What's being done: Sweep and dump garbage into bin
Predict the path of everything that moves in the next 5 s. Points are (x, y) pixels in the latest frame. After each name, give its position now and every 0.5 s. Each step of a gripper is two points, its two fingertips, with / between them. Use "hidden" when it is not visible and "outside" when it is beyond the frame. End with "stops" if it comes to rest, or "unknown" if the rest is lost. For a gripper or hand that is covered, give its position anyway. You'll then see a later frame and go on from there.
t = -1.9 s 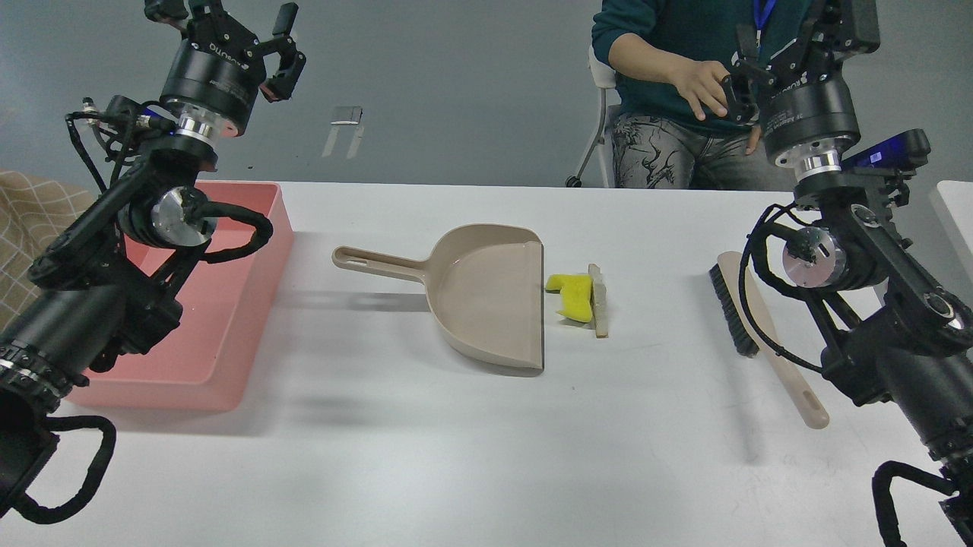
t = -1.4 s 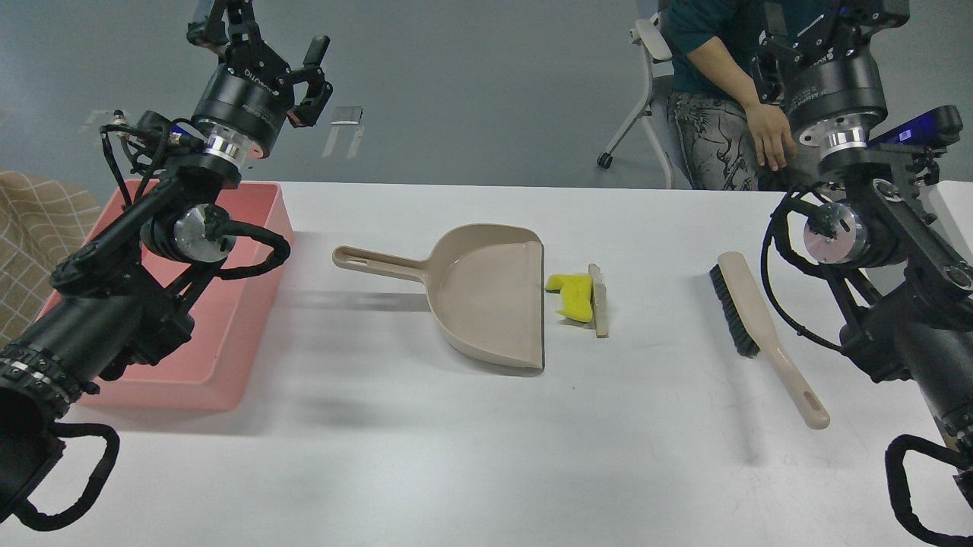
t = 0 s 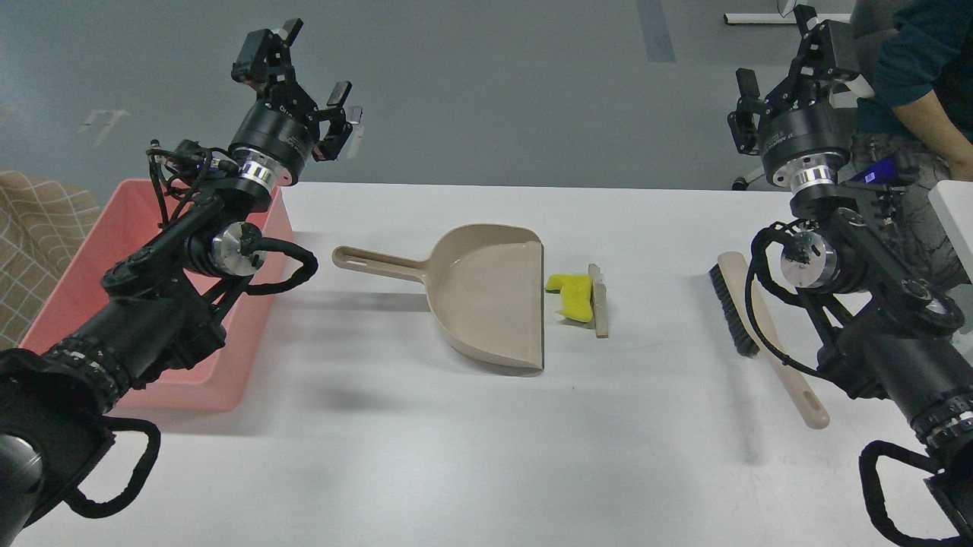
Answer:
robot's left gripper: (290, 28)/(336, 84) (314, 12)/(355, 73) (356, 115)/(356, 161) (376, 254)/(359, 286) (372, 257)/(353, 290) (383, 242)/(363, 275) (387, 251)/(387, 252) (382, 252)/(382, 252) (384, 251)/(384, 251) (395, 250)/(395, 250) (397, 249)/(397, 249)
robot's right gripper: (798, 13)/(743, 71) (795, 14)/(741, 72) (796, 25)/(743, 82) (795, 35)/(743, 90) (796, 41)/(744, 96) (796, 41)/(744, 96) (800, 40)/(748, 95) (807, 89)/(777, 146) (847, 261)/(881, 294) (837, 350)/(890, 367) (786, 375)/(822, 386)

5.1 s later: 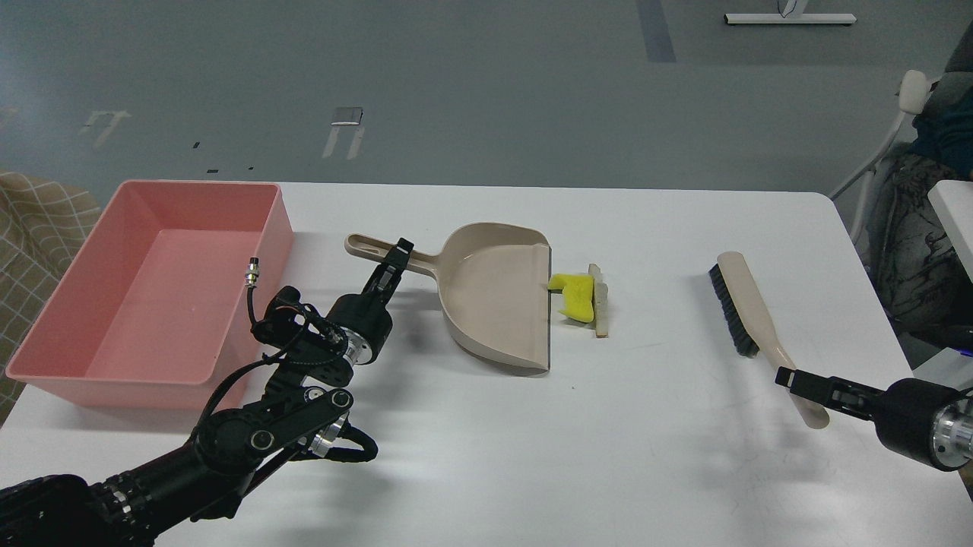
beige dustpan: (477, 289) (476, 289) (479, 287) (479, 289) (479, 290) (482, 292) (485, 295) (440, 214) (239, 139) (148, 147) (59, 157)
beige brush with black bristles: (760, 330) (760, 330) (763, 330) (744, 310) (632, 327) (639, 283) (675, 227) (792, 289) (779, 290) (763, 292) (747, 294)
yellow sponge piece: (575, 296) (575, 296) (575, 296) (575, 296) (565, 301) (527, 326) (514, 334) (476, 240) (269, 165) (230, 204) (194, 245)
triangular bread slice: (599, 301) (599, 301) (599, 301) (599, 301) (590, 303) (552, 307) (540, 305) (496, 208) (303, 130) (240, 161) (179, 193)
robot's left gripper: (397, 249)/(397, 249) (394, 248)/(394, 248) (397, 246)/(397, 246) (398, 250)/(398, 250) (399, 253)/(399, 253) (398, 254)/(398, 254) (400, 265)/(400, 265) (334, 204)/(334, 204) (106, 155)/(106, 155) outside outside
robot's right gripper: (780, 379)/(814, 389) (777, 384)/(805, 392) (789, 388)/(789, 388) (766, 369)/(766, 369) (659, 386)/(659, 386) (576, 333)/(576, 333) (707, 288)/(707, 288) (820, 348)/(820, 348) (804, 347)/(804, 347) (781, 349)/(781, 349) (771, 350)/(771, 350)

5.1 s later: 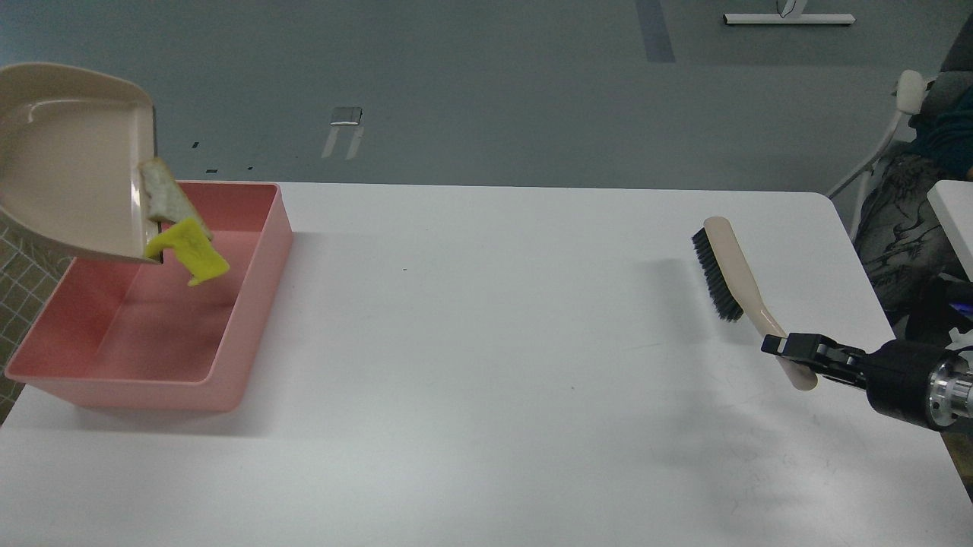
beige dustpan: (46, 158) (119, 177) (244, 183) (369, 188) (433, 246) (450, 293) (445, 299) stops
beige brush with black bristles: (745, 295) (741, 295) (736, 295) (731, 295) (728, 299) (728, 299) (721, 299) (706, 316) (706, 325) stops
yellow sponge piece: (189, 251) hidden hidden hidden (240, 243) stops
triangular bread slice: (170, 198) hidden hidden hidden (216, 258) stops
robot's left gripper: outside outside outside (259, 157)/(259, 157) (343, 222)/(343, 222) (363, 252)/(360, 265) (359, 254)/(349, 294) (339, 292)/(327, 330) (325, 266)/(317, 305) (252, 142)/(260, 191) outside
robot's right gripper: (773, 351)/(773, 351) (767, 348)/(767, 348) (765, 351)/(765, 351) (760, 351)/(760, 351) (757, 355)/(757, 355) (757, 355)/(757, 355) (749, 355)/(749, 355) (735, 368)/(735, 368) (729, 370)/(769, 392) (806, 234)/(846, 261) outside/(885, 6)

